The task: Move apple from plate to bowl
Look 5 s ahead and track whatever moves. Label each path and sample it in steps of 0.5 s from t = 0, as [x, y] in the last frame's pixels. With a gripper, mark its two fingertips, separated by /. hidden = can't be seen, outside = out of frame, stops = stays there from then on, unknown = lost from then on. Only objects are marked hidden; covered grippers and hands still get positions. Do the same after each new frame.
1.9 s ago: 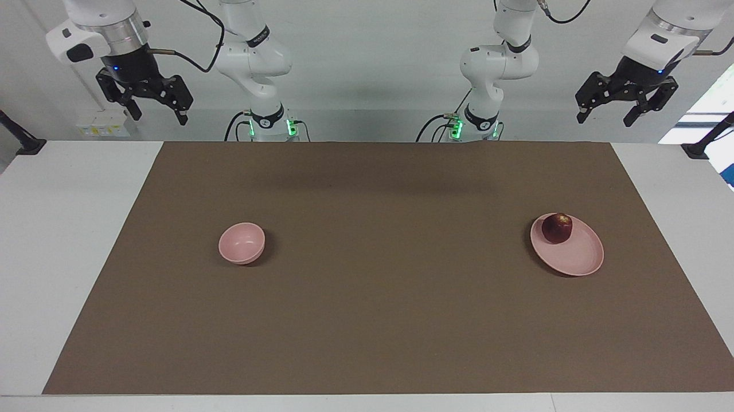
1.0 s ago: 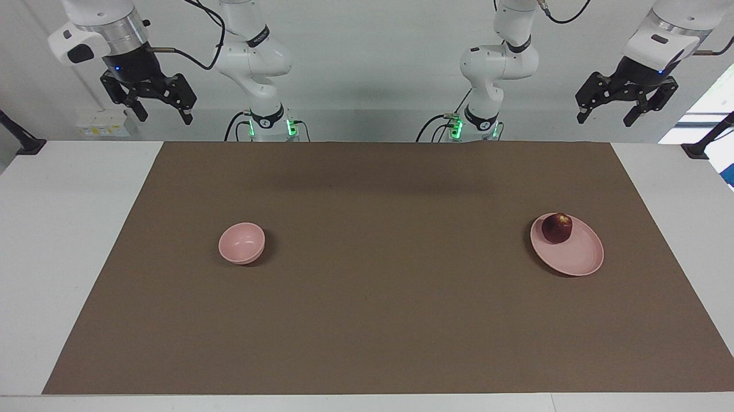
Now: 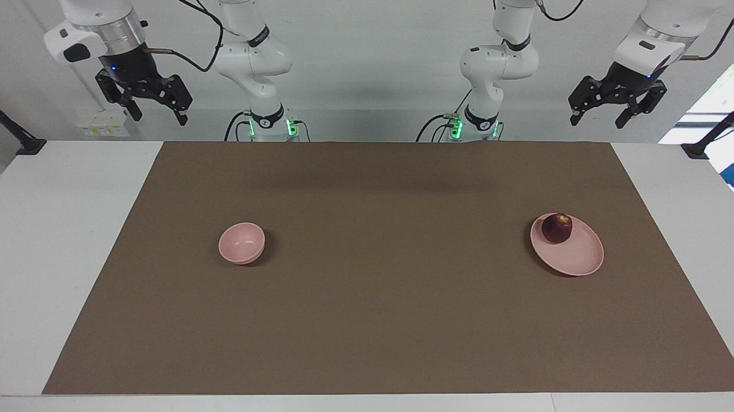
dark red apple: [557, 228] [557, 228] [557, 228] [557, 228] [557, 228] [557, 228] [558, 226] [556, 208] [502, 202] [437, 191] [383, 179]
robot's left gripper: [576, 122]/[618, 124] [566, 136]/[606, 140] [562, 177]/[599, 179] [558, 202]/[592, 203] [549, 223]/[580, 223] [545, 229]/[574, 229] [549, 230]/[571, 230] [551, 205]/[575, 207] [495, 202]/[517, 204] [425, 187]/[445, 191] [377, 175]/[397, 179]
robot's right gripper: [140, 117]/[182, 121] [126, 115]/[167, 121] [143, 116]/[186, 120] [156, 121]/[198, 124] [157, 121]/[200, 124] [155, 127]/[198, 130] [155, 128]/[198, 131] [159, 130]/[202, 131] [197, 128]/[230, 131] [234, 125]/[256, 135] [264, 127]/[277, 144]

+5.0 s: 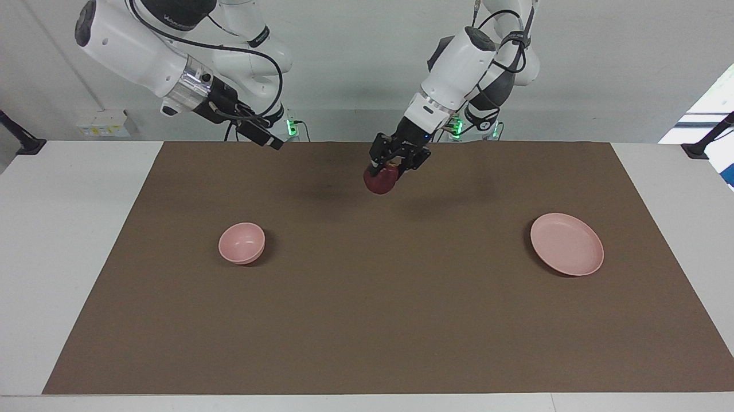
dark red apple: [381, 179] [355, 172] [325, 156] [316, 147] [313, 141] [313, 140] [311, 139] [306, 138] [288, 152] [251, 194] [241, 228]
robot's left gripper: [375, 175]/[395, 179] [335, 163]/[356, 168] [311, 146]/[332, 154] [302, 140]/[323, 150] [299, 138]/[321, 148] [299, 137]/[320, 147] [299, 135]/[329, 149] [326, 159]/[355, 166] [368, 182]/[397, 185] [438, 200]/[467, 203] [477, 203]/[511, 204]
robot's right gripper: [265, 127]/[279, 144] [290, 141]/[300, 162] [304, 149]/[311, 171] [309, 142]/[319, 163] [312, 142]/[320, 157] [311, 141]/[320, 156] [310, 140]/[319, 154] [304, 142]/[314, 155] [281, 157]/[297, 164] [241, 200]/[267, 199] [228, 239]/[257, 234]

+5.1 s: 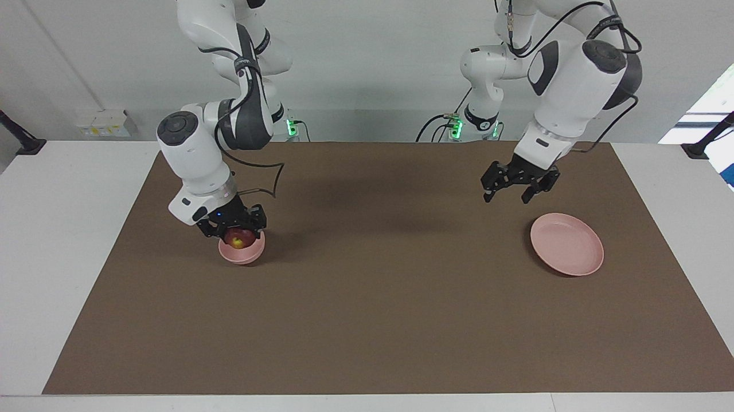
robot's left gripper: [488, 200]/[523, 201] [549, 159]/[591, 161] [570, 124]/[614, 128] [567, 105]/[611, 109] stops
robot's right gripper: [228, 241]/[257, 236] [232, 243]/[260, 238] [231, 244]/[257, 239] [230, 246]/[256, 241] [231, 247]/[257, 242] [231, 247]/[257, 242] [228, 247]/[257, 241] [218, 247]/[252, 241] [182, 202]/[221, 200] [154, 142]/[197, 141] [147, 106]/[191, 105]

